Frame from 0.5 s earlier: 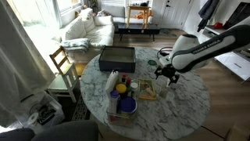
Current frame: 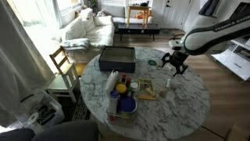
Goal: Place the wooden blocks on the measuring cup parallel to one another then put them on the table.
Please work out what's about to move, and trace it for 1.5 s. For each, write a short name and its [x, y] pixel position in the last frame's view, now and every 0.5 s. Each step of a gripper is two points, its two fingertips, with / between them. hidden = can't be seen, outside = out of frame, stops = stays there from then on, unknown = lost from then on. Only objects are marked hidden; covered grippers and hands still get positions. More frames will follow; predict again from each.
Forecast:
gripper: [163, 68]/[174, 76] [167, 68]/[175, 78] [170, 72]/[174, 82] [171, 72]/[174, 81]

